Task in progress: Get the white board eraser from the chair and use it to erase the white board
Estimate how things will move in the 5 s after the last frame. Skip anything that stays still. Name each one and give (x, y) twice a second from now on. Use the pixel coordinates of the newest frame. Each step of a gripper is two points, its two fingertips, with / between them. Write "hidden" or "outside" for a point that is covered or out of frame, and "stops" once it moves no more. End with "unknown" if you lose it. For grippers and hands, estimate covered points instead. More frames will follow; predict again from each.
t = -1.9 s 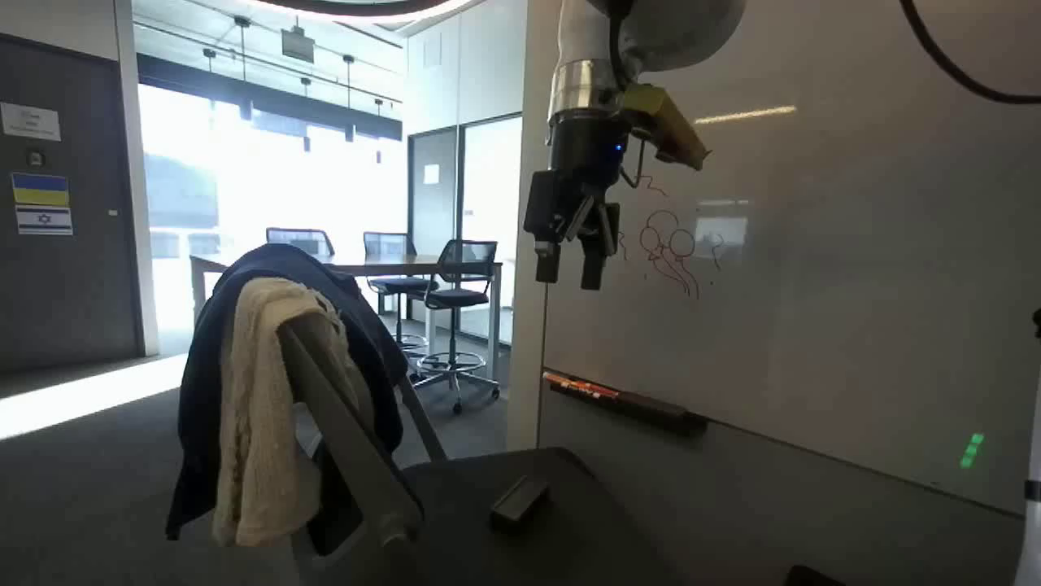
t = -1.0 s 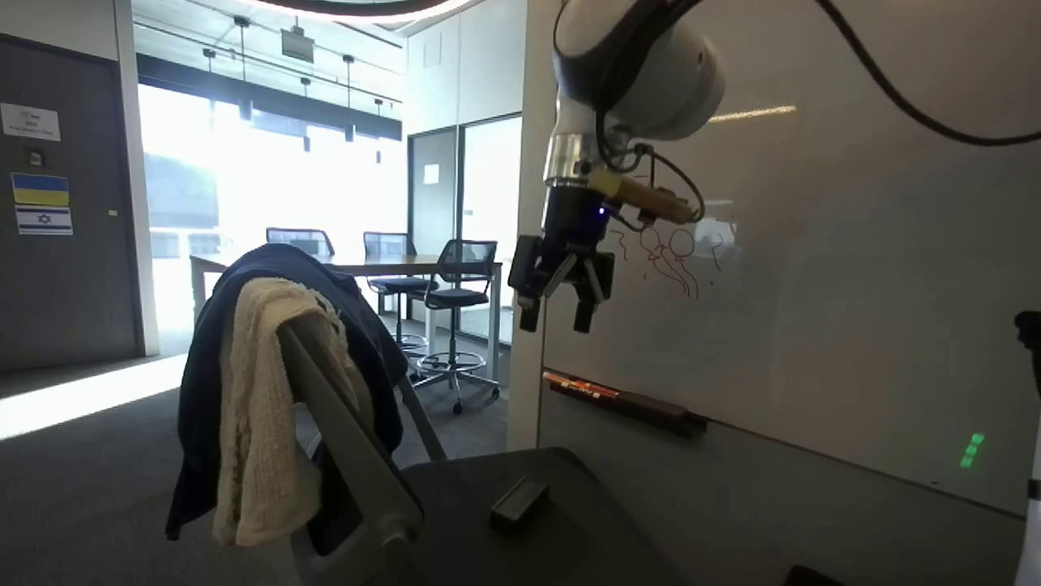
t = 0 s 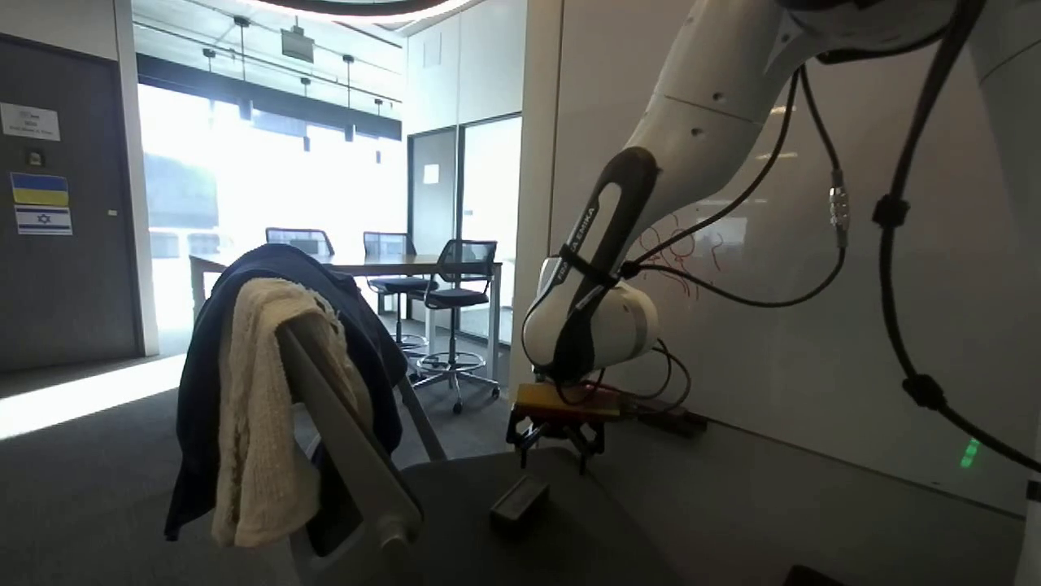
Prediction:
gripper: (580, 472)/(526, 467) (548, 488)/(498, 478) (548, 494)/(499, 483) (548, 499)/(500, 488) (549, 505)/(500, 494) (542, 519)/(509, 513) (528, 508)/(497, 506) (518, 419)/(487, 429) (537, 310)/(512, 329) (575, 240)/(555, 264) (615, 233)/(596, 257)

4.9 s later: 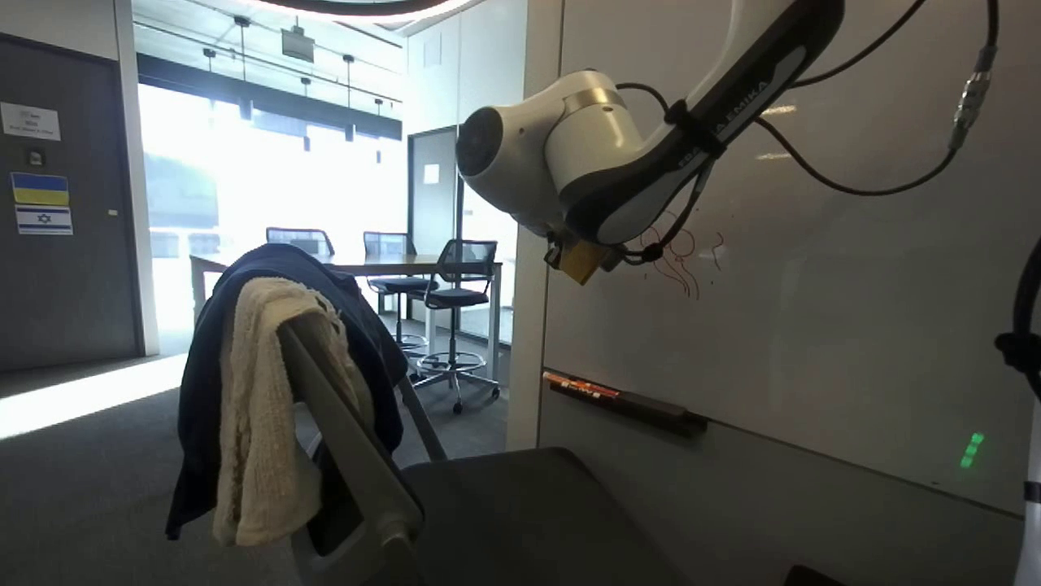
gripper: (609, 231)/(590, 256) (620, 222)/(604, 247) (634, 227)/(620, 250) (618, 235)/(606, 258) (620, 227)/(609, 250) (627, 223)/(615, 246) (647, 234)/(633, 255) (650, 230)/(634, 250) (666, 210)/(647, 229) (676, 205)/(655, 224) (677, 216)/(657, 235)

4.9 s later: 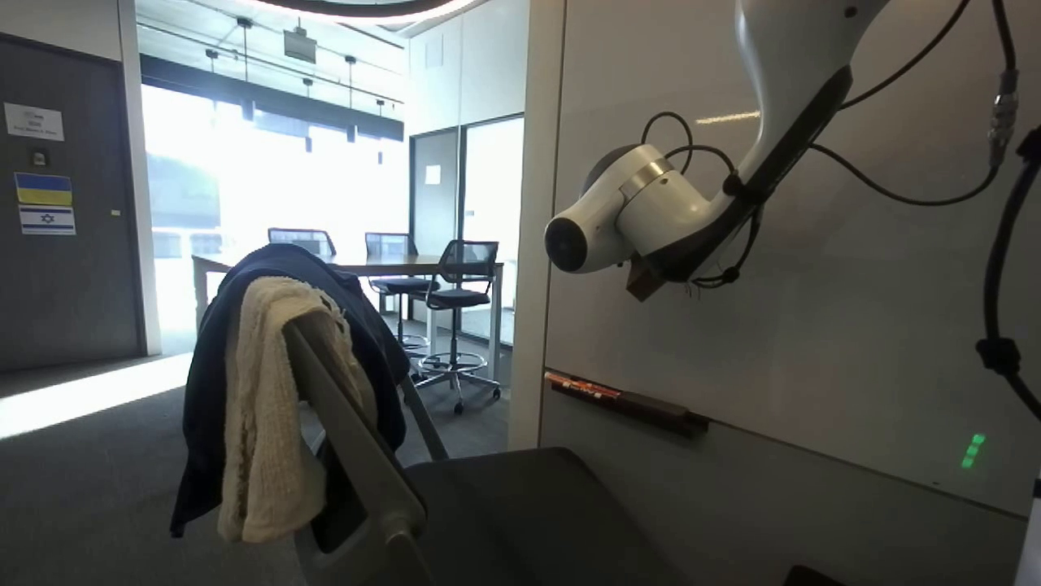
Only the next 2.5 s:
gripper: (676, 210)/(656, 229) (679, 229)/(661, 249) (675, 241)/(658, 261) (672, 266)/(656, 286) (673, 274)/(656, 292) (679, 271)/(660, 287)

